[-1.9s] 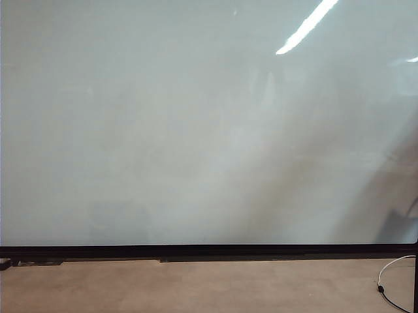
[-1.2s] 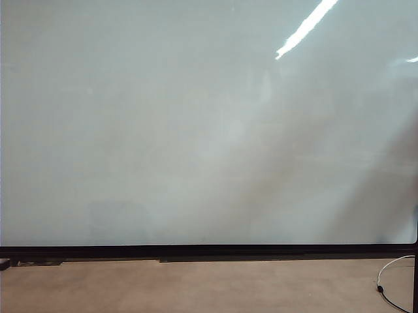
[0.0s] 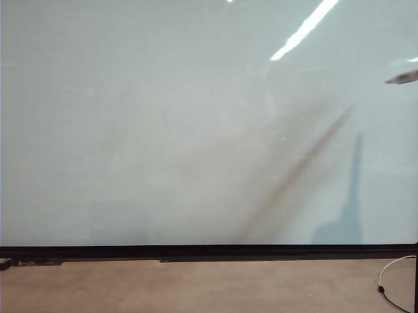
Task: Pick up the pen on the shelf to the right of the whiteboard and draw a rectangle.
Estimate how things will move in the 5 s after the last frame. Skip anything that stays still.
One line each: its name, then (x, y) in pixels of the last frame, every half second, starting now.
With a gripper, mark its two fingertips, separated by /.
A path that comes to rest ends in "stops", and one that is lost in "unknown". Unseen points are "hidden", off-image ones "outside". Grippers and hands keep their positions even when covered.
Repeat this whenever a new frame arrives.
white marker pen: (414, 76) (337, 90) (274, 116) (243, 130) (246, 126) (248, 124) (246, 124) (241, 125) (241, 113) (240, 104) (232, 99)
robot's right gripper: outside (346, 79)/(350, 78) (281, 104)/(284, 103) (253, 119)/(255, 118) (252, 113)/(255, 111) (257, 114)/(259, 112) (255, 114)/(257, 111) (249, 117)/(252, 114) (251, 104)/(253, 102) (252, 89)/(254, 86) (254, 73)/(257, 71)

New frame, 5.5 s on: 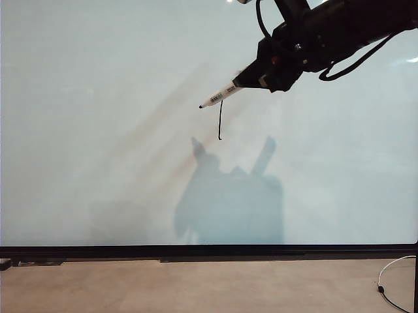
white marker pen: (225, 93) (244, 75) (251, 80) (249, 87) (249, 91) (250, 89) (252, 86) (255, 86) (261, 87) (271, 87) (281, 83)
robot's right gripper: (237, 81)/(239, 79) (255, 63)/(259, 62) (268, 69)/(270, 69) (264, 75)/(267, 75) (263, 81)/(266, 81) (262, 76)/(265, 76) (266, 77)/(269, 77) (271, 75)/(273, 75) (276, 77)/(278, 77) (286, 76)/(289, 76) (297, 71)/(300, 71)

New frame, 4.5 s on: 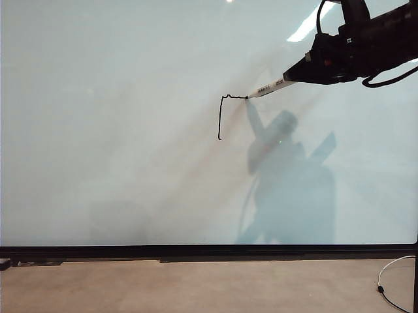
white marker pen: (272, 87) (282, 83) (286, 85) (285, 86) (272, 88) (253, 112) (244, 129) (244, 128) (244, 129) (244, 130) (249, 130)
robot's right gripper: (287, 76)/(290, 76) (297, 71)/(300, 71) (302, 73)/(305, 73) (304, 73)/(306, 73) (292, 75)/(295, 75) (262, 109)/(265, 109) (257, 121)/(260, 121) (256, 117)/(259, 117) (256, 122)/(259, 122) (258, 123)/(261, 122) (262, 123)/(265, 122)

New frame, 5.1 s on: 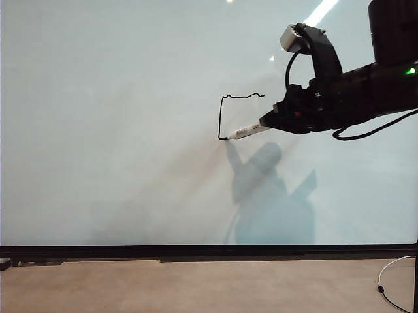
white marker pen: (250, 130) (270, 128) (285, 130) (282, 112) (289, 128) (288, 125) (287, 121) (285, 114) (286, 106) (287, 93) (287, 86)
robot's right gripper: (264, 122)/(266, 122) (282, 121)/(285, 121) (299, 121)/(302, 121) (298, 103)/(301, 103) (301, 117)/(303, 115) (297, 114)/(299, 112) (296, 111)/(299, 109) (294, 102)/(297, 100) (296, 95)/(298, 93) (297, 82)/(300, 80) (298, 73)/(300, 71)

